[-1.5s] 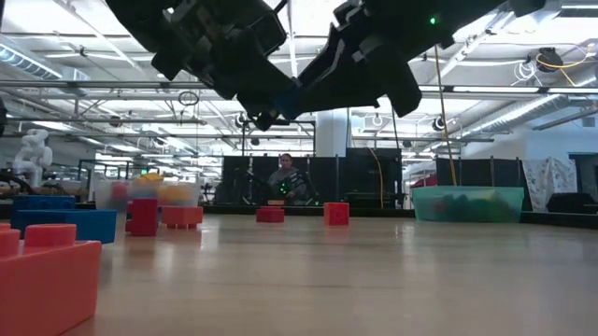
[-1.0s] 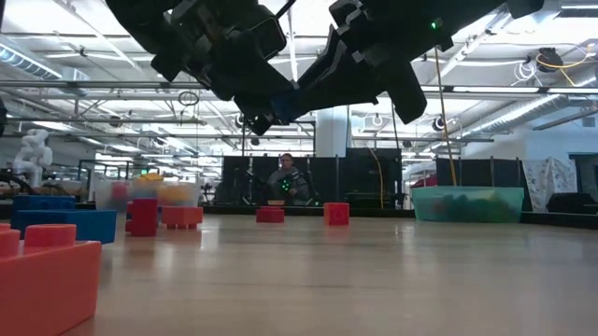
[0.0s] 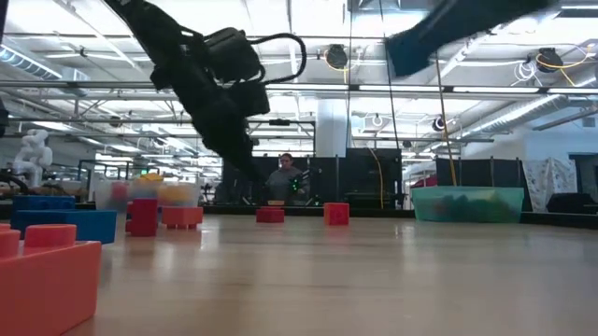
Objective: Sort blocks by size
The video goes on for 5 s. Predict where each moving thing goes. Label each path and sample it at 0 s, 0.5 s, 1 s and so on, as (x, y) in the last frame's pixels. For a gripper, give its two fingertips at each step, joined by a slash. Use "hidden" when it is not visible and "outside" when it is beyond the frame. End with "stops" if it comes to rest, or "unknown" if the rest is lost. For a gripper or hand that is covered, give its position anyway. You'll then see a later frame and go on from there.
small red block: (270, 215) (270, 215) (270, 215) (269, 215) (293, 163) (329, 87) (339, 58) (342, 51) (444, 35) (545, 19) hidden
robot's left gripper: (261, 184)/(257, 178) (267, 205)/(275, 211) (264, 218)/(280, 223) (274, 222)/(283, 224) (303, 178)/(307, 172) (349, 88)/(343, 69) (364, 59)/(357, 35) (370, 49)/(363, 24) (358, 83)/(352, 52) (344, 140)/(345, 127) (335, 189)/(343, 192)
robot's right gripper: (414, 50)/(407, 52) outside outside outside outside (407, 42)/(400, 36) (358, 57)/(350, 44) (337, 60)/(330, 51) (370, 74)/(366, 71) outside outside

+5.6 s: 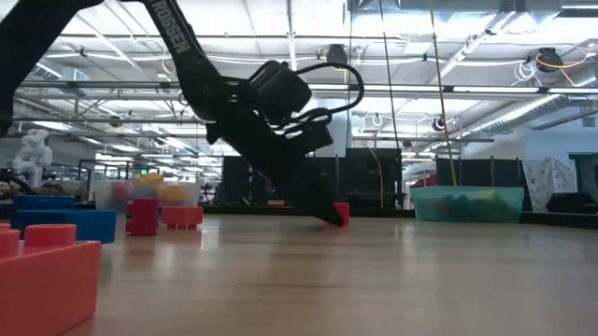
small coral block: (336, 214) (337, 214) (361, 148) (373, 108) (379, 87) (384, 65) (409, 63) hidden hidden hidden hidden
robot's left gripper: (331, 217)/(342, 225) (339, 222)/(342, 223) (372, 151)/(372, 141) (388, 115)/(385, 101) (399, 78)/(395, 60) (402, 80)/(397, 55) (395, 98)/(390, 75) (376, 155)/(375, 137) (363, 175)/(362, 159) (300, 150)/(300, 136) (234, 147)/(230, 135)
robot's right gripper: outside outside (470, 57)/(456, 59) (393, 81)/(379, 68) (390, 86)/(374, 70) (385, 81)/(377, 73) (439, 72)/(424, 71) outside outside outside (464, 73)/(469, 84)

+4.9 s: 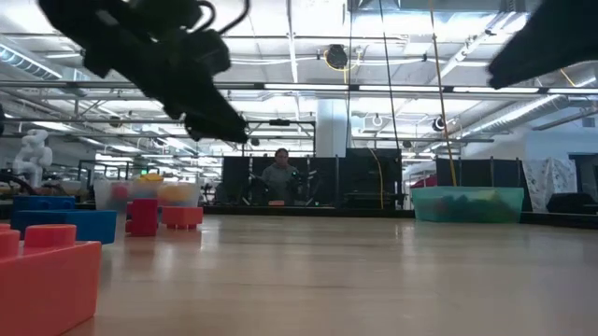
small blue block: (137, 214) (137, 214) (137, 214) (137, 214) (141, 209) (161, 185) (191, 142) (243, 93) (274, 77) (313, 60) (472, 31)
small coral block: (182, 217) (182, 217) (182, 217) (182, 217) (184, 217) (192, 217) (198, 217) stops
robot's left gripper: (246, 142)/(243, 128) (203, 129)/(191, 111) (170, 174)/(156, 166) (156, 199)/(145, 198) (149, 217)/(134, 220) (154, 225)/(148, 227) (200, 156)/(190, 145) (261, 106)/(251, 83) (299, 96)/(289, 70) (303, 101)/(288, 58) (264, 164)/(261, 153)
robot's right gripper: (487, 75)/(490, 86) (387, 63)/(399, 75) (321, 85)/(338, 101) (316, 87)/(333, 103) (316, 87)/(333, 103) (316, 86)/(333, 103) (315, 82)/(319, 87) (280, 82)/(278, 58) (282, 91)/(280, 69) (290, 81)/(289, 74) (481, 35)/(467, 49)

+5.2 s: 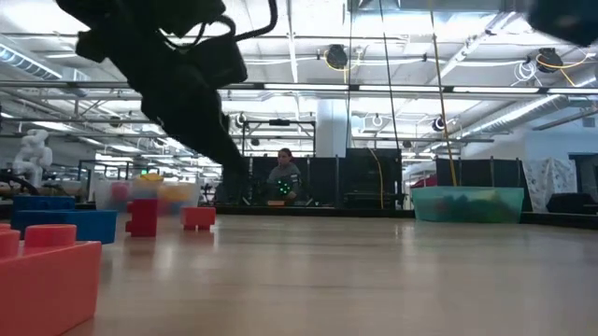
small coral block: (198, 217) (198, 217) (198, 217) (198, 217) (197, 217) (196, 217) (204, 202) (252, 127) (273, 84) (276, 77) (283, 76)
robot's left gripper: (247, 173)/(245, 173) (196, 198)/(201, 206) (196, 197)/(203, 205) (196, 200)/(203, 210) (200, 194)/(209, 202) (187, 214)/(195, 226) (194, 222)/(196, 229) (265, 154)/(261, 140) (287, 100)/(279, 74) (288, 96)/(279, 69) (293, 94)/(285, 67)
robot's right gripper: outside outside outside outside outside outside outside (470, 84)/(449, 80) (318, 85)/(312, 67) (286, 97)/(280, 78) (272, 85)/(267, 73)

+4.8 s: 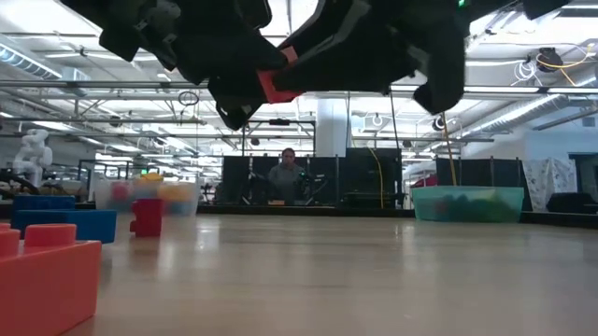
small coral block: (281, 76) (286, 76) (417, 38) (533, 4) hidden hidden hidden hidden hidden hidden hidden
small red block: (148, 217) (148, 217) (148, 217) (148, 217) (148, 217) (148, 217) (148, 217) (148, 217) (150, 217) (155, 217) (225, 104)
robot's left gripper: (292, 95)/(284, 68) (295, 89)/(287, 56) (258, 128)/(249, 93) (213, 96)/(206, 67) (169, 124)/(160, 112) (169, 121)/(160, 112) (166, 129)/(157, 129) (176, 177)/(158, 183) (168, 212)/(158, 227) (170, 224)/(166, 228) (251, 110)/(240, 81)
robot's right gripper: (275, 83)/(269, 69) (273, 86)/(270, 77) (369, 43)/(364, 47) outside outside outside outside outside outside outside outside

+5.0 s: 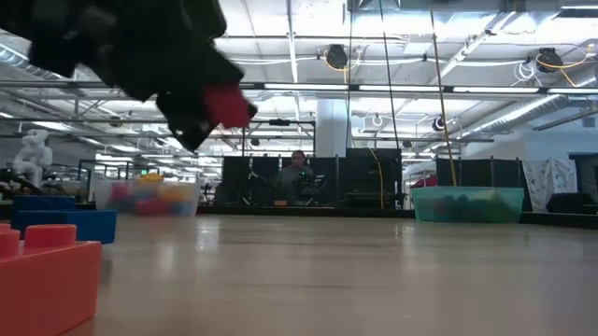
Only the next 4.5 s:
small red block: (225, 104) (249, 85) (256, 86) (257, 87) (293, 71) hidden hidden hidden hidden hidden
robot's left gripper: (251, 110)/(240, 81) (276, 93)/(267, 63) (283, 98)/(275, 69) (282, 93)/(274, 62) (269, 108)/(247, 48) (164, 140)/(156, 106) (82, 181)/(76, 162) (69, 186)/(67, 171) (57, 209)/(56, 202) (52, 210)/(47, 198)
robot's right gripper: outside (293, 96)/(292, 66) (258, 106)/(253, 77) (250, 94)/(246, 79) (281, 72)/(283, 75) outside outside outside outside outside

